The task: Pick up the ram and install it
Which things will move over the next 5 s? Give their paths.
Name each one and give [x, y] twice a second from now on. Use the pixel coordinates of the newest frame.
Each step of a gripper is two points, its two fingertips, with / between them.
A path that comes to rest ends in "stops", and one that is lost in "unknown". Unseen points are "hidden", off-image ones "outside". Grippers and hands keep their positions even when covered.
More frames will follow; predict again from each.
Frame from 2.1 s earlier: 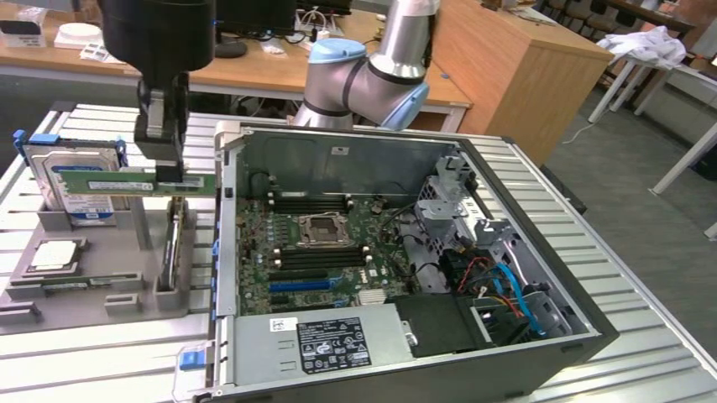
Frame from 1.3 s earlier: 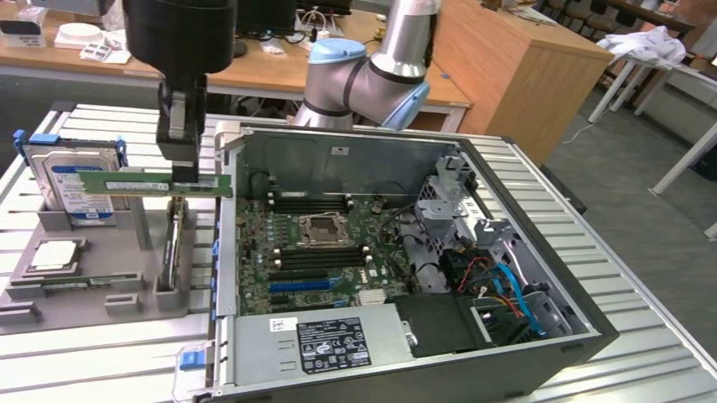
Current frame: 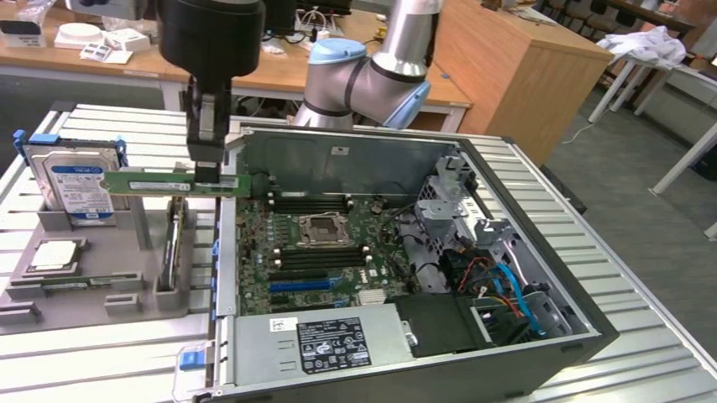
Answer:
green RAM stick: [177, 185] [187, 185] [195, 185] [203, 185] [212, 185] [221, 185] [230, 185] [239, 185] [250, 185] [261, 186] [267, 186]
black robot gripper: [206, 182]/[207, 177] [215, 182]/[216, 177] [223, 183]/[224, 177] [231, 184]/[232, 178] [240, 184]/[241, 178] [249, 184]/[250, 178] [258, 184]/[259, 178] [267, 184]/[269, 178] [278, 184]/[278, 178] [288, 185]/[288, 179] [295, 185]/[295, 179]

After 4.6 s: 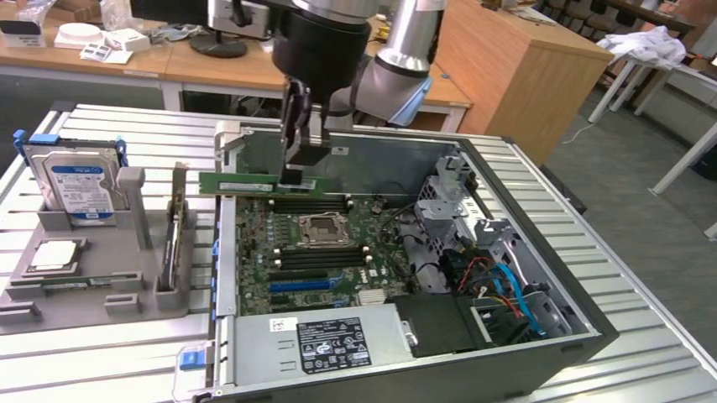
green RAM stick: [263, 186] [269, 186] [274, 186] [279, 186] [280, 186] [281, 186] [282, 187] [282, 187] [287, 187] [294, 187] [301, 187]
black robot gripper: [290, 185]/[290, 179] [296, 185]/[296, 179] [301, 185]/[301, 179] [307, 185]/[307, 179] [309, 185]/[309, 179] [309, 185]/[309, 179] [310, 185]/[310, 179] [310, 185]/[310, 179] [314, 185]/[314, 179] [321, 185]/[321, 179] [329, 185]/[329, 179]

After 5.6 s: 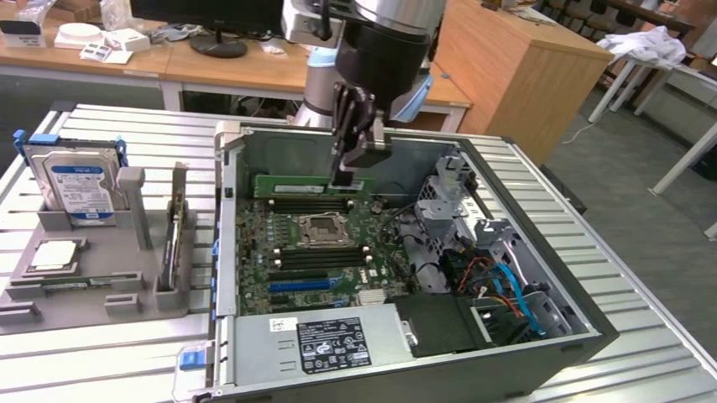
green RAM stick: [313, 187] [322, 188] [332, 188] [339, 188] [344, 188] [345, 187] [345, 185] [343, 181] [342, 177] [340, 173] [339, 169]
black robot gripper: [342, 186]/[341, 180] [351, 186]/[350, 180] [360, 186]/[359, 180] [367, 186]/[366, 180] [372, 186]/[371, 180] [373, 185]/[371, 180] [372, 184]/[371, 178] [370, 179]/[369, 174] [368, 175]/[367, 170] [367, 171]/[365, 167] [365, 167]/[363, 163]

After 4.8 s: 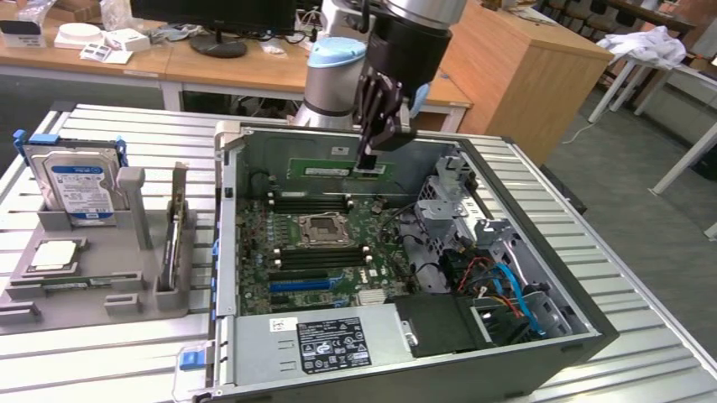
green RAM stick: [339, 170] [339, 166] [338, 165] [338, 165] [337, 169] [336, 173] [335, 178] [334, 182] [333, 186] stops
black robot gripper: [365, 169]/[364, 165] [364, 165]/[363, 161] [363, 163]/[362, 159] [363, 163]/[362, 159] [362, 168]/[361, 163] [360, 172]/[359, 168] [359, 176]/[358, 172] [358, 181]/[357, 177] [357, 185]/[356, 181] stops

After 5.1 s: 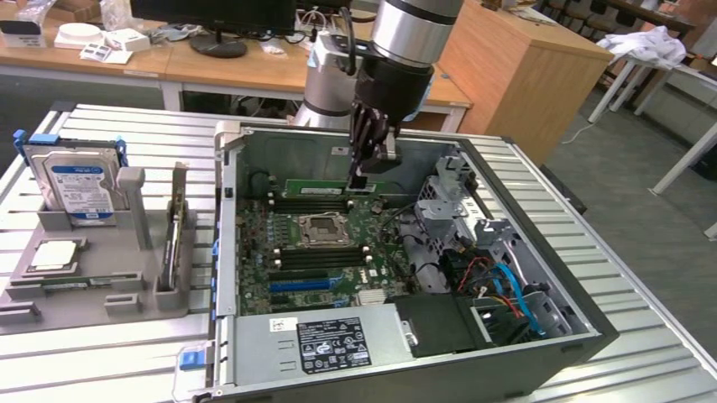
green RAM stick: [333, 190] [337, 190] [341, 190] [342, 190] [341, 193] [340, 196] [339, 199] [337, 203] stops
black robot gripper: [357, 188]/[356, 184] [361, 188]/[360, 184] [364, 188]/[363, 184] [365, 188]/[364, 184] [364, 190]/[363, 186] [363, 194]/[361, 190] [361, 198]/[360, 194] [361, 201]/[360, 197] stops

